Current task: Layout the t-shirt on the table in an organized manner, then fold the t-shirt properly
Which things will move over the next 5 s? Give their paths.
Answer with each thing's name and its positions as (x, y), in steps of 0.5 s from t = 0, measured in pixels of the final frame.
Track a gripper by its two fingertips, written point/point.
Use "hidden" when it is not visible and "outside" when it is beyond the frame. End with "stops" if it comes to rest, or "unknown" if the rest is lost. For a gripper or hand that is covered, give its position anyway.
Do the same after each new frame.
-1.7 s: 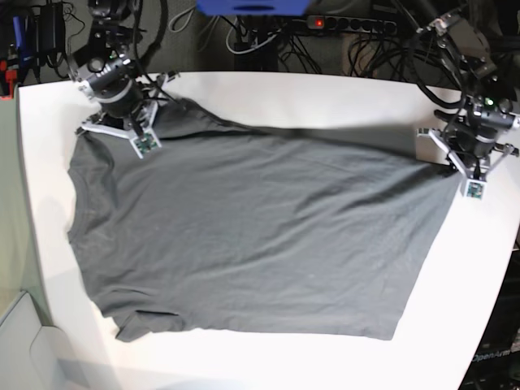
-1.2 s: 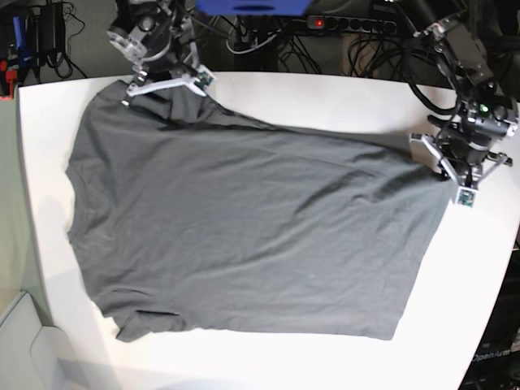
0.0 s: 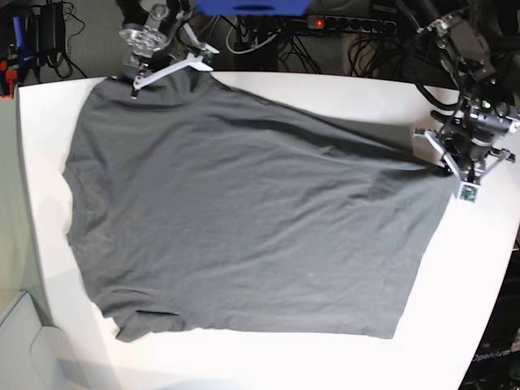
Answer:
grey t-shirt: (247, 215) (247, 212) (248, 209) (248, 206) (244, 204) (232, 202) stops
robot's left gripper: (448, 170)/(447, 169) (452, 147)/(451, 146) (471, 148)/(450, 140) (472, 134)/(438, 122) (474, 132)/(440, 119) (474, 133)/(439, 120) (453, 113)/(418, 102) (435, 112)/(401, 103) (450, 128)/(416, 119) (453, 132)/(420, 124) (459, 140)/(427, 132)
robot's right gripper: (160, 58)/(158, 63) (142, 57)/(133, 83) (112, 103)/(101, 129) (127, 108)/(115, 133) (119, 117)/(103, 138) (97, 116)/(81, 137) (97, 127)/(79, 149) stops

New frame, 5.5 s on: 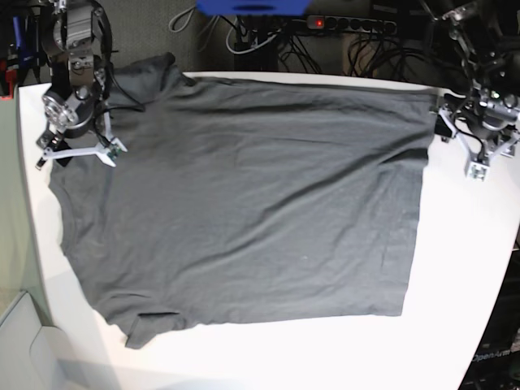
robot's left gripper: (481, 148)/(446, 138) (472, 115)/(439, 110) (457, 119)/(423, 116) (443, 120)/(412, 118) (428, 121)/(426, 121) (429, 122)/(426, 122) (429, 122)/(427, 122) (429, 122)/(427, 122) (429, 122)/(427, 122) (430, 123)/(427, 123) (442, 124)/(439, 124)
robot's right gripper: (87, 131)/(69, 152) (81, 144)/(63, 164) (83, 145)/(64, 165) (83, 144)/(64, 165) (86, 109)/(69, 130) (88, 87)/(70, 109) (88, 74)/(71, 96) (100, 67)/(82, 88) (102, 74)/(88, 91) (95, 82)/(94, 83) (92, 122)/(91, 123)

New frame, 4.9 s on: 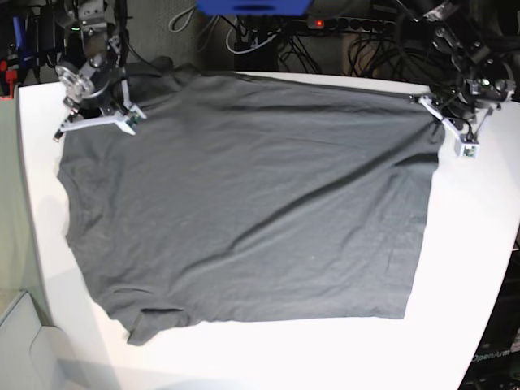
grey t-shirt: (242, 202) (244, 211) (245, 220) (245, 230) stops
robot's left gripper: (439, 121)/(437, 121) (441, 121)/(439, 120) (438, 135)/(436, 134) (443, 176)/(440, 176) (435, 179)/(433, 178) (435, 190)/(433, 190) (443, 200)/(420, 195) (451, 180)/(422, 173) (448, 171)/(419, 164) (446, 155)/(416, 148) (447, 170)/(418, 165)
robot's right gripper: (96, 114)/(95, 115) (85, 155)/(84, 156) (85, 161)/(84, 162) (83, 176)/(82, 177) (86, 180)/(85, 181) (93, 197)/(92, 198) (96, 194)/(95, 195) (96, 195)/(88, 204) (95, 182)/(87, 191) (85, 159)/(66, 178) (86, 154)/(66, 173)

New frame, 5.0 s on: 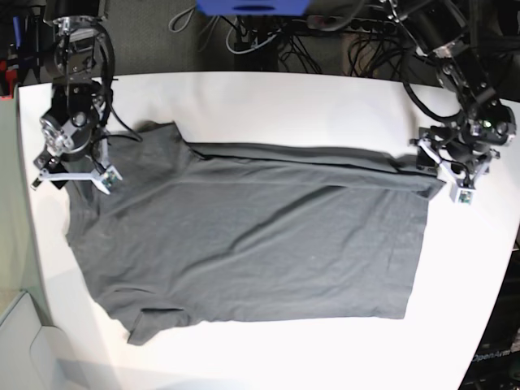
grey t-shirt: (245, 233) (245, 233) (246, 232) (251, 229) (251, 229) (251, 229) (251, 230) (251, 231) (251, 232) (251, 231) (255, 229)
robot's left gripper: (447, 170)/(418, 165) (436, 171)/(408, 168) (421, 173)/(410, 172) (425, 171)/(423, 171) (425, 171)/(423, 171) (426, 172)/(424, 171) (426, 172)/(424, 171) (427, 172)/(425, 171) (427, 170)/(425, 170) (427, 169)/(425, 169) (432, 163)/(430, 163)
robot's right gripper: (86, 154)/(66, 173) (87, 147)/(67, 167) (86, 140)/(67, 159) (110, 135)/(89, 154) (131, 125)/(112, 145) (133, 131)/(117, 148) (122, 148)/(121, 149) (113, 207)/(111, 209) (147, 230)/(146, 231) (128, 228)/(109, 248) (104, 154)/(83, 173)

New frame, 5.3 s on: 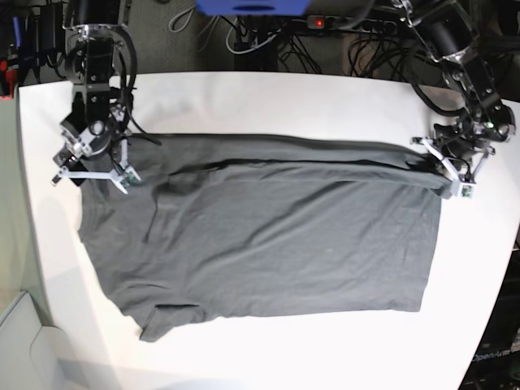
grey t-shirt: (257, 227) (258, 227) (258, 227) (258, 226) (262, 222) (275, 217) (275, 223) (276, 208) (277, 188) stops
robot's left gripper: (432, 163)/(430, 163) (432, 163)/(430, 163) (436, 162)/(433, 162) (436, 162)/(433, 162) (437, 155)/(435, 155) (469, 155)/(467, 154) (471, 178)/(468, 177) (462, 132)/(459, 131) (455, 114)/(453, 113) (454, 109)/(452, 108) (455, 107)/(452, 106)
robot's right gripper: (108, 148)/(86, 167) (114, 145)/(92, 164) (104, 143)/(82, 160) (99, 145)/(93, 150) (88, 143)/(87, 145) (75, 157)/(74, 159) (82, 176)/(81, 177) (85, 136)/(84, 137) (97, 113)/(96, 114) (97, 110)/(96, 112) (98, 97)/(92, 106)

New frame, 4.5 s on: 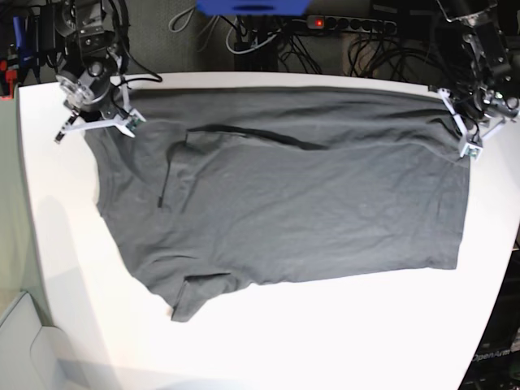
robot's left gripper: (454, 109)/(451, 108) (454, 107)/(452, 106) (477, 112)/(455, 105) (511, 167)/(487, 164) (513, 219)/(474, 218) (506, 227)/(467, 223) (502, 226)/(463, 222) (495, 225)/(456, 221) (491, 232)/(453, 229) (477, 246)/(440, 245) (461, 265)/(426, 276)
robot's right gripper: (97, 110)/(96, 112) (98, 99)/(92, 106) (68, 116)/(59, 126) (91, 205)/(77, 216) (150, 247)/(126, 267) (156, 265)/(130, 276) (142, 274)/(116, 278) (151, 254)/(125, 258) (143, 257)/(142, 257) (132, 251)/(131, 251) (133, 251)/(131, 251)

